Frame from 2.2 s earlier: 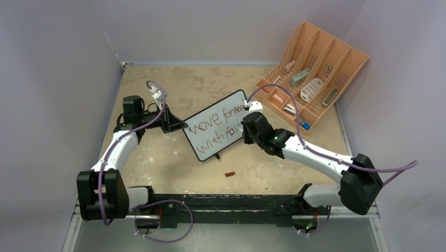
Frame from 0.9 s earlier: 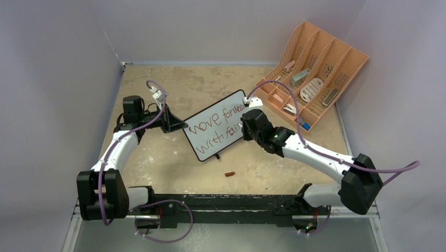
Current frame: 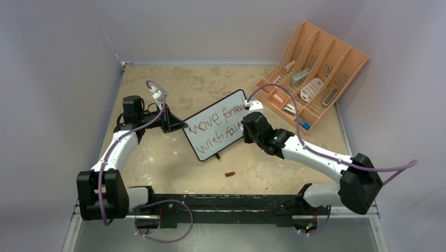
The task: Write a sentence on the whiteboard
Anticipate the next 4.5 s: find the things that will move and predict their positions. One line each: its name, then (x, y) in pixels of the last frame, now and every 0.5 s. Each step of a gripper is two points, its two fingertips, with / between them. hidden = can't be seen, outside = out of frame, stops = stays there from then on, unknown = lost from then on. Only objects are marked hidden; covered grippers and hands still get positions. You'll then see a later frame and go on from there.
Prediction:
robot's right gripper: (245, 132)/(246, 132) (245, 132)/(246, 132) (246, 134)/(247, 134) (247, 133)/(248, 132) (246, 123)/(248, 123) (244, 120)/(245, 120) (247, 129)/(248, 128) (248, 134)/(249, 133) (248, 129)/(249, 128) (246, 128)/(248, 127)

